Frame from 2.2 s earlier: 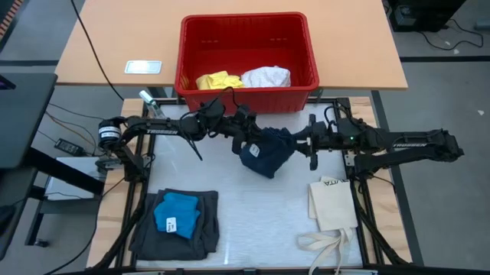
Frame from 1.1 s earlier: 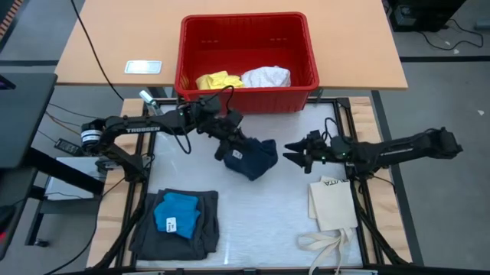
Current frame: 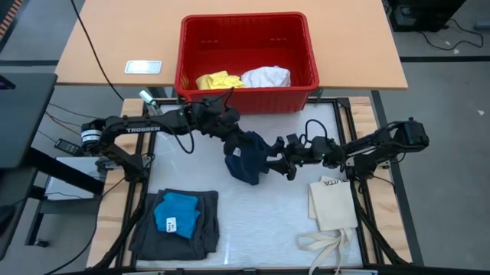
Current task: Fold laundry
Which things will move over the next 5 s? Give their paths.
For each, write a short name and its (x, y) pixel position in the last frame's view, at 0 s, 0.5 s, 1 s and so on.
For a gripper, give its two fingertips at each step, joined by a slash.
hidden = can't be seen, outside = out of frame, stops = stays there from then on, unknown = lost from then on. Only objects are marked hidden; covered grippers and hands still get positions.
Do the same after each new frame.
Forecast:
navy beanie with white label: (247, 157) (247, 154) (247, 150) (259, 154) (271, 160) (274, 164) (276, 154) (278, 147) (279, 145) (279, 143) (271, 149)
robot's left gripper: (252, 140)/(252, 141) (250, 131)/(251, 132) (249, 130)/(250, 131) (253, 108)/(255, 113) (250, 149)/(252, 154) (257, 174)/(258, 179) (256, 161)/(258, 165) (253, 153)/(256, 156) (235, 140)/(238, 143) (230, 133)/(235, 139) (217, 146)/(225, 152)
robot's right gripper: (262, 163)/(259, 152) (260, 148)/(262, 139) (256, 136)/(257, 135) (266, 118)/(267, 116) (270, 160)/(270, 158) (274, 176)/(275, 175) (282, 145)/(284, 144) (282, 134)/(289, 129) (281, 157)/(282, 148) (282, 163)/(284, 155) (270, 163)/(272, 156)

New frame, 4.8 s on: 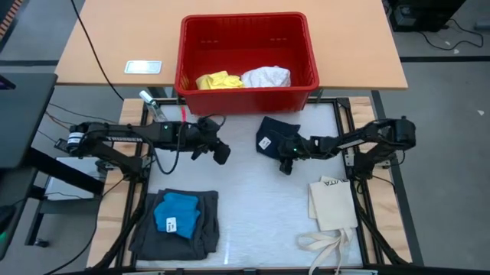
navy beanie with white label: (277, 139) (263, 163) (257, 174) (257, 176) (257, 175) (248, 175) (201, 180) (192, 194) (186, 206) (183, 212) (181, 214)
robot's left gripper: (221, 139)/(229, 146) (209, 155)/(217, 163) (223, 166)/(229, 171) (236, 164)/(246, 171) (245, 165)/(250, 170) (241, 164)/(241, 164) (203, 171)/(204, 171) (190, 179)/(190, 179) (182, 210)/(182, 210) (172, 215)/(173, 216) (166, 208)/(170, 214)
robot's right gripper: (276, 159)/(279, 151) (259, 181)/(260, 177) (250, 202)/(253, 196) (265, 190)/(270, 184) (278, 196)/(286, 192) (283, 182)/(291, 180) (274, 179)/(281, 178) (264, 184)/(271, 185) (258, 192)/(264, 193) (246, 198)/(250, 197) (194, 206)/(198, 200)

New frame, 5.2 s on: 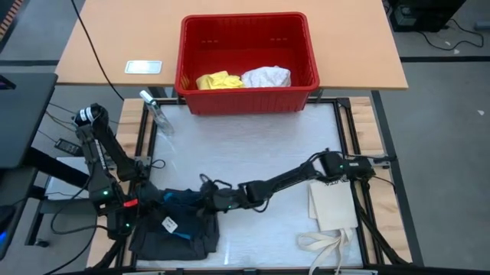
yellow garment: (219, 82) (219, 82) (219, 82) (219, 82) (219, 82) (220, 83) (221, 86) (222, 88) (222, 92) (222, 95) (220, 97)
red plastic bin: (247, 62) (247, 62) (247, 62) (247, 62) (247, 62) (247, 62) (247, 64) (247, 65) (247, 67) (247, 70) (247, 72)
white towel: (266, 79) (266, 79) (266, 79) (266, 79) (266, 79) (266, 80) (265, 83) (265, 86) (265, 89) stops
bright blue beanie: (177, 215) (177, 215) (177, 215) (177, 215) (179, 224) (180, 231) stops
folded dark grey garment: (176, 225) (176, 225) (176, 225) (176, 225) (177, 233) stops
robot's left gripper: (164, 206)/(169, 214) (172, 211)/(174, 222) (168, 213)/(172, 224) (176, 201)/(179, 213) (175, 213)/(180, 219) (177, 184)/(183, 191) (202, 111)/(210, 117) (211, 82)/(218, 85) (222, 101)/(228, 106) (213, 91)/(220, 96) (211, 91)/(218, 97)
robot's right gripper: (186, 212)/(190, 205) (182, 203)/(185, 197) (186, 202)/(190, 196) (186, 194)/(190, 188) (209, 177)/(216, 171) (240, 136)/(247, 129) (264, 76)/(270, 69) (281, 88)/(287, 84) (274, 82)/(280, 78) (269, 85)/(275, 79) (268, 83)/(275, 79)

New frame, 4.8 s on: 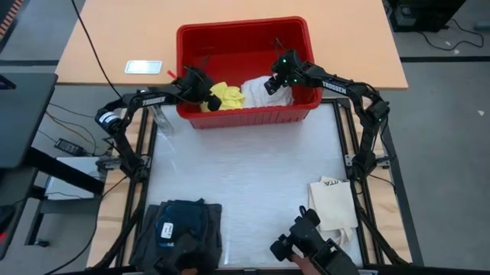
yellow garment: (222, 98) (219, 96) (219, 90) (229, 84) (244, 104) (245, 130) (230, 169) (222, 211) (221, 220) (229, 219) (240, 218)
robot's left gripper: (211, 94)/(218, 100) (213, 94)/(216, 96) (221, 62)/(221, 62) (236, 44)/(236, 44) (255, 92)/(255, 92) (240, 179)/(240, 179) (210, 228)/(210, 228) (202, 255)/(202, 255) (200, 248)/(200, 248) (199, 247)/(198, 249) (222, 185)/(220, 197)
robot's right gripper: (268, 83)/(275, 78) (268, 84)/(275, 80) (269, 79)/(276, 76) (268, 76)/(272, 70) (266, 105)/(271, 98) (282, 102)/(288, 94) (281, 138)/(286, 129) (265, 189)/(272, 180) (249, 213)/(255, 203) (244, 185)/(250, 179) (278, 165)/(283, 159)

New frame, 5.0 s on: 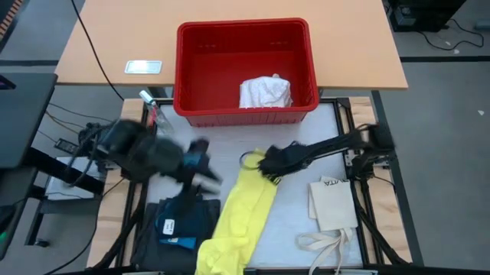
navy beanie with white label: (181, 218) (181, 218) (181, 218) (181, 218) (181, 218) (181, 218) (181, 218) (182, 212) (185, 202) stops
yellow garment: (240, 218) (240, 217) (240, 216) (240, 216) (240, 216) (240, 216) (240, 216) (250, 197) (274, 158) (282, 158) (282, 162)
red plastic bin: (246, 72) (246, 71) (244, 65) (247, 50) stops
white towel: (265, 92) (265, 91) (264, 83) (263, 71) stops
bright blue beanie: (180, 227) (180, 227) (180, 227) (180, 227) (180, 227) (180, 227) (180, 227) (182, 221) (185, 210) stops
folded dark grey garment: (178, 235) (178, 235) (178, 235) (178, 235) (178, 235) (178, 235) (178, 235) (181, 229) (189, 219) stops
robot's left gripper: (222, 185)/(220, 197) (245, 145)/(247, 151) (231, 118)/(235, 123) (230, 108)/(232, 112) (247, 137)/(248, 146) (245, 153)/(247, 163) (251, 160)/(252, 165) (265, 141)/(265, 141) (273, 100)/(273, 100) (272, 141)/(272, 142) (270, 159)/(270, 160)
robot's right gripper: (278, 165)/(283, 159) (287, 138)/(292, 134) (280, 113)/(286, 111) (278, 122)/(283, 121) (277, 167)/(286, 166) (277, 176)/(286, 173) (272, 175)/(277, 174) (280, 159)/(280, 159) (301, 112)/(301, 111) (298, 150)/(299, 149) (300, 167)/(302, 164)

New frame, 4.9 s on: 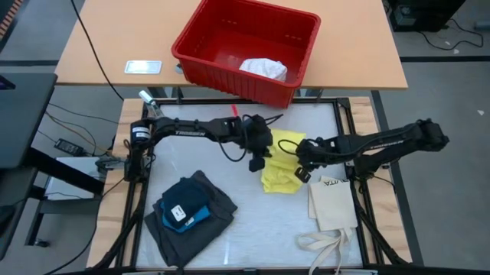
yellow garment: (283, 161) (282, 163) (281, 164) (281, 164) (281, 164) (281, 164) (280, 165) (278, 167) (283, 167) (283, 176) (284, 171)
robot's left gripper: (271, 156)/(271, 156) (272, 158)/(272, 162) (275, 172)/(274, 173) (271, 150)/(271, 150) (262, 127)/(268, 134) (265, 124)/(270, 130) (258, 129)/(264, 134) (258, 137)/(262, 143) (260, 134)/(262, 138) (267, 133)/(269, 144) (267, 130)/(268, 141)
robot's right gripper: (300, 162)/(301, 161) (300, 163)/(304, 158) (285, 152)/(289, 149) (292, 182)/(293, 179) (297, 152)/(302, 149) (299, 140)/(311, 141) (288, 144)/(296, 145) (285, 138)/(285, 138) (292, 141)/(293, 140) (288, 148)/(288, 148) (291, 144)/(292, 144)

